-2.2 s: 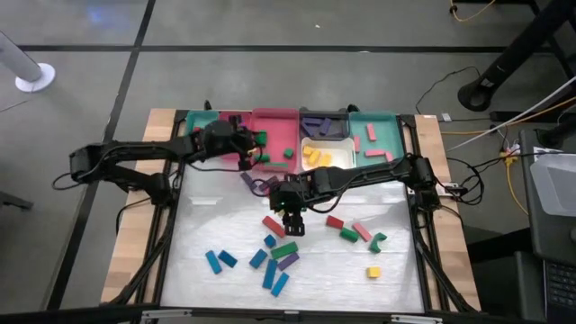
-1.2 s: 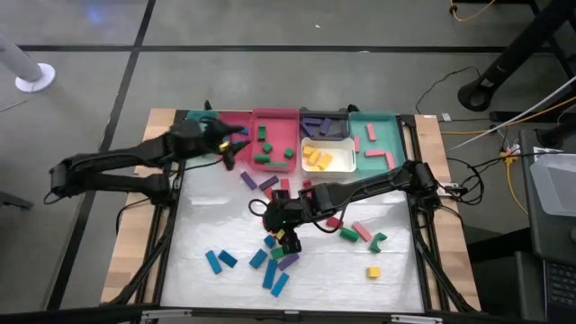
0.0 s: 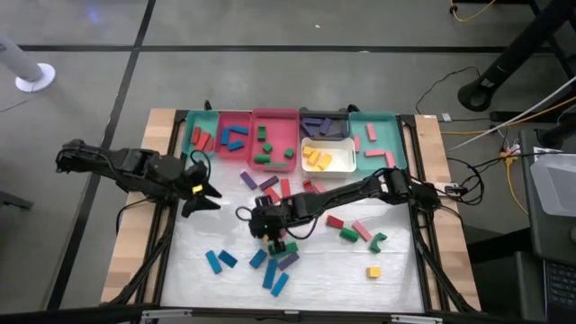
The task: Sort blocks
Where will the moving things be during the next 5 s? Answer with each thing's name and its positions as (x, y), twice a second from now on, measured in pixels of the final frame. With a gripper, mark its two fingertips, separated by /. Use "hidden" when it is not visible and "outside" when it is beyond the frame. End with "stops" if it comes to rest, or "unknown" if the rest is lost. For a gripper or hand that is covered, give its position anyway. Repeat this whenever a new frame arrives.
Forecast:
small blue cube: hidden (235, 166) (239, 131) (242, 147) stops
blue rectangular block: (213, 262) (213, 262) (213, 262) (213, 262) (213, 262) (214, 262) (220, 260) (227, 246) (245, 191) (239, 144) (236, 134)
robot's left gripper: (222, 197)/(221, 206) (211, 216)/(209, 225) (210, 218)/(207, 227) (217, 218)/(213, 230) (214, 242)/(205, 253) (218, 253)/(208, 264) (218, 251)/(214, 257) (219, 256)/(217, 261) (246, 197)/(247, 202) (233, 141)/(237, 145) (222, 126)/(228, 130)
robot's right gripper: (258, 232)/(256, 225) (233, 169)/(234, 160) (235, 132)/(238, 122) (236, 132)/(241, 120) (253, 138)/(256, 124) (270, 165)/(272, 151) (307, 198)/(308, 182) (326, 225)/(327, 210) (352, 244)/(356, 230) (348, 243)/(353, 231) (346, 245)/(351, 233)

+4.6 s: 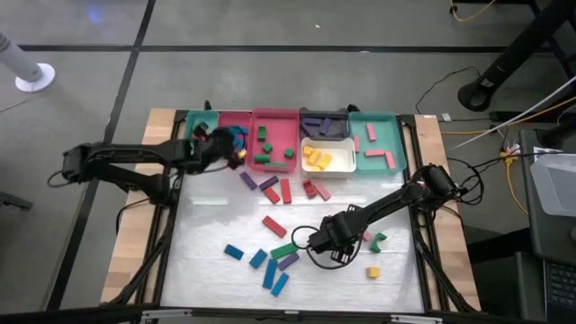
robot's left gripper: (229, 135)/(233, 138) (223, 127)/(230, 133) (239, 137)/(245, 145) (241, 143)/(246, 152) (238, 150)/(242, 159) (241, 160)/(245, 169) (240, 185)/(240, 195) (234, 216)/(230, 226) (234, 237)/(228, 248) (234, 242)/(228, 252) (238, 243)/(234, 250)
robot's right gripper: (348, 244)/(353, 231) (347, 245)/(351, 233) (340, 240)/(340, 239) (340, 241)/(340, 239) (338, 244)/(341, 236) (337, 242)/(340, 235) (303, 223)/(306, 216) (260, 152)/(263, 145) (259, 152)/(264, 142) (263, 145)/(268, 134) (274, 162)/(281, 152)

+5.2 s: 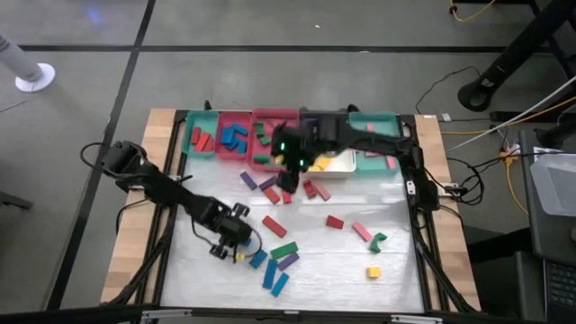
blue rectangular block: (243, 239) (244, 195) (239, 173) (234, 151) (229, 129) stops
long red block: (274, 226) (274, 226) hidden hidden hidden (236, 206) (223, 198) (219, 190) (219, 187) (210, 155) hidden
robot's left gripper: (242, 236)/(239, 242) (243, 193)/(242, 200) (220, 131)/(224, 137) (220, 119)/(227, 130) (220, 150)/(225, 161) (215, 183)/(220, 189) (215, 187)/(221, 188) (215, 190)/(221, 190) (217, 190)/(218, 190) (216, 175)/(217, 175) (198, 136)/(200, 137)
robot's right gripper: (281, 184)/(287, 171) (280, 216)/(288, 202) (273, 234)/(280, 220) (273, 238)/(280, 225) (275, 232)/(282, 223) (256, 221)/(260, 216) (222, 205)/(227, 199) (218, 197)/(223, 191) (219, 196)/(224, 189) (217, 222)/(224, 210) (244, 249)/(246, 234)

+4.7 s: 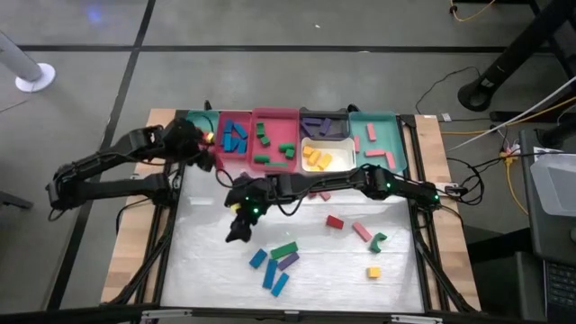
long red block: (206, 140) hidden hidden (208, 128) stops
blue rectangular block: (258, 258) (258, 258) (258, 258) (257, 258) (242, 236) (233, 189) (234, 138) stops
robot's left gripper: (213, 160)/(214, 161) (198, 130)/(201, 131) (199, 132)/(206, 135) (198, 126)/(205, 130) (198, 139)/(204, 143) (183, 157)/(187, 161) (181, 157)/(185, 160) (219, 162)/(220, 168) (248, 177)/(245, 185) (256, 184)/(252, 191) (255, 183)/(251, 189)
robot's right gripper: (227, 241)/(231, 230) (253, 255)/(250, 239) (255, 260)/(251, 243) (262, 263)/(257, 248) (251, 247)/(250, 239) (228, 180)/(230, 173) (230, 145)/(235, 137) (233, 125)/(240, 116) (257, 115)/(264, 104) (274, 142)/(280, 130) (283, 173)/(288, 160)

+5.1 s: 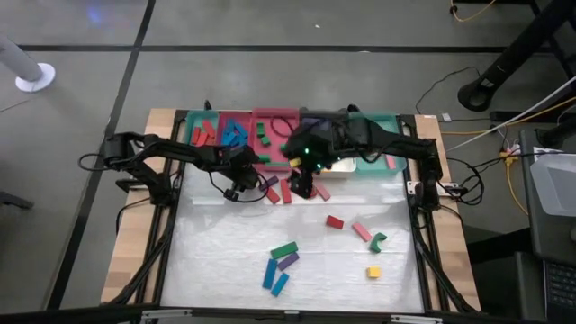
purple block: hidden hidden hidden (311, 126) (324, 127) (334, 131) stops
robot's left gripper: (254, 184)/(251, 189) (263, 187)/(262, 191) (301, 146)/(301, 151) (319, 121)/(320, 127) (316, 110)/(320, 120) (287, 117)/(288, 128) (252, 134)/(252, 144) (224, 171)/(223, 180) (229, 188)/(227, 196) (238, 194)/(237, 202) (249, 193)/(248, 200)
robot's right gripper: (288, 181)/(292, 167) (308, 194)/(317, 181) (308, 196)/(319, 186) (311, 201)/(323, 193) (328, 205)/(340, 197) (323, 203)/(333, 195) (324, 202)/(333, 193) (325, 196)/(331, 191) (322, 204)/(326, 200) (336, 182)/(339, 177) (369, 156)/(373, 151)

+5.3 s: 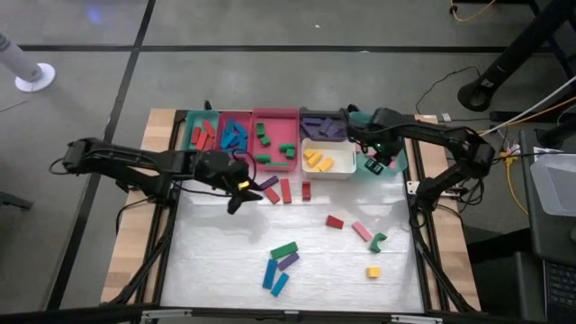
purple block: (268, 184) (269, 183) (269, 183) (269, 183) (280, 168) (296, 121) (318, 116) (319, 122) (320, 127) stops
robot's left gripper: (262, 190)/(262, 198) (269, 179)/(272, 186) (270, 177)/(273, 183) (271, 184)/(273, 188) (282, 170)/(283, 174) (298, 119)/(301, 123) (320, 113)/(323, 116) (319, 115)/(325, 121) (324, 125)/(327, 132) (284, 137)/(286, 144) (260, 139)/(262, 147)
robot's right gripper: (391, 160)/(396, 154) (396, 164)/(402, 156) (380, 157)/(386, 149) (345, 163)/(350, 157) (340, 193)/(345, 184) (332, 224)/(337, 214) (330, 233)/(334, 223) (336, 232)/(340, 222) (334, 230)/(338, 222) (317, 227)/(317, 227) (317, 233)/(319, 228)

